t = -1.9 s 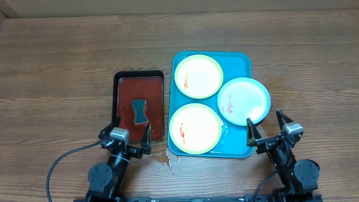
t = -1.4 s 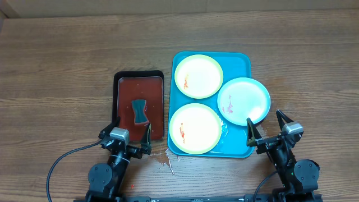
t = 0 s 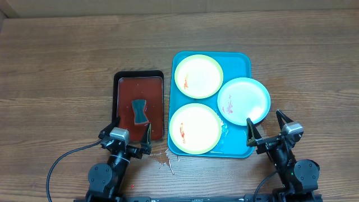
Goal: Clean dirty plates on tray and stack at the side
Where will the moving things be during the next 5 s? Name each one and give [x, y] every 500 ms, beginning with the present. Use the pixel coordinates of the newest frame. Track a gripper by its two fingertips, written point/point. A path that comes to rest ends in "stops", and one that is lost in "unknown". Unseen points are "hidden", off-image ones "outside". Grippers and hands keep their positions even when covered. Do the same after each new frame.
robot's left gripper: [120, 117]/[148, 124] [122, 115]/[150, 123] [116, 105]/[147, 111] [125, 95]/[155, 98] [127, 95]/[157, 98] [127, 93]/[157, 97] [121, 103]/[143, 100] [136, 115]/[145, 113] [142, 115]/[142, 115] [131, 114]/[145, 111] [139, 115]/[139, 115]
robot's right gripper: [248, 119]/[275, 112] [244, 121]/[270, 112] [253, 111]/[281, 103] [241, 102]/[260, 101] [221, 133]/[236, 135] [220, 130]/[224, 130] [220, 125]/[220, 125] stops

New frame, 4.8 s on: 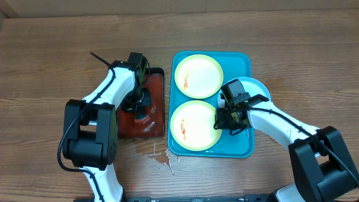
yellow plate: [196, 125] [197, 120] [197, 117] [197, 117] [197, 117] [197, 117] [197, 117] [197, 117] [200, 118] [202, 120] [194, 93]
green and red sponge: [140, 111] [144, 108] [172, 109] [192, 113] [196, 112] [195, 116] [186, 123] [178, 115] [157, 119] [136, 123] [135, 120]
robot's left gripper: [139, 111]/[139, 111] [139, 105]/[139, 105] [180, 100]/[181, 100] [184, 114]/[184, 114] [180, 113]/[180, 113] [204, 123]/[204, 123] [180, 123]/[180, 123] [177, 112]/[177, 112] [130, 97]/[130, 97] [129, 120]/[141, 116] [99, 93]/[123, 81]
robot's right gripper: [221, 124]/[222, 125] [223, 123]/[223, 123] [223, 122]/[223, 122] [223, 123]/[223, 123] [224, 123]/[224, 123] [224, 123]/[224, 123] [224, 123]/[224, 123] [224, 123]/[224, 123] [224, 123]/[224, 123] [229, 126]/[229, 126] [219, 86]/[219, 86]

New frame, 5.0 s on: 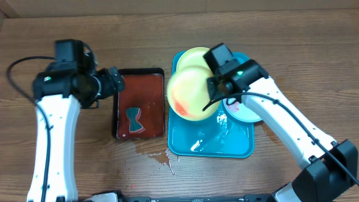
yellow plate: [194, 93] [148, 84] [143, 79] [143, 78] [140, 83] [151, 78] [259, 60] [307, 84] [308, 94] [302, 97] [298, 99]
robot's left gripper: [99, 93]/[123, 81] [96, 96]/[123, 82] [93, 101]/[121, 88] stops
robot's right gripper: [219, 86]/[219, 86] [176, 77]/[176, 77] [170, 78]/[170, 78] [171, 78]/[171, 78] [171, 78]/[171, 78] [177, 81]/[177, 81] [287, 69]/[287, 69] [335, 106]/[335, 106] [306, 115]/[313, 124] [275, 91]/[289, 99] [275, 107]/[276, 107]

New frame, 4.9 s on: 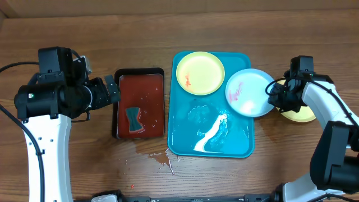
light blue plate: [251, 93] [238, 98] [212, 120] [212, 120] [212, 120] [212, 120] [211, 120] [207, 119] [203, 118] stops
green and red sponge: [135, 120] [135, 120] [135, 120] [135, 120] [135, 121] [133, 114] [140, 105] [166, 110] [192, 116] [190, 114] [189, 112]
robot's left gripper: [90, 102]/[119, 90] [90, 102]/[119, 90] [93, 101]/[122, 89] [114, 106]/[139, 99] [131, 121]/[137, 118] [134, 115]/[134, 115] [128, 99]/[128, 99] [178, 93]/[178, 93] [191, 112]/[191, 112] [185, 111]/[185, 111] [212, 123]/[212, 123]
robot's right gripper: [275, 104]/[275, 104] [260, 105]/[260, 105] [237, 125]/[239, 126] [238, 112]/[242, 113] [239, 114]/[244, 115] [245, 111]/[252, 113] [233, 119]/[235, 119] [228, 119]/[228, 119] stops

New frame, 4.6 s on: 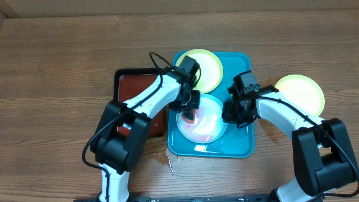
light blue plate: [202, 118] [201, 118] [200, 118] [199, 118] [199, 118] [199, 118] [199, 118] [199, 118] [192, 102] [176, 90] [151, 88]
green and red sponge: [189, 113] [189, 111] [189, 110] [189, 108] [187, 116] [180, 120] [146, 103] [131, 121] [132, 118] stops
robot's left gripper: [192, 109]/[192, 109] [209, 127]/[209, 127] [179, 120]/[179, 120] [191, 103]/[191, 103] [207, 115]/[207, 115] [182, 118]/[182, 118] [145, 95]/[145, 95] [129, 117]/[130, 117] [116, 102]/[143, 93] [106, 84]/[136, 75] [106, 87]/[137, 77]
robot's right gripper: [226, 120]/[226, 120] [227, 121]/[227, 121] [226, 121]/[226, 121] [224, 122]/[224, 122] [224, 122]/[224, 122] [224, 122]/[224, 122] [224, 122]/[224, 122] [224, 122]/[224, 122] [234, 109]/[234, 109] [193, 80]/[193, 80] [178, 81]/[178, 81]

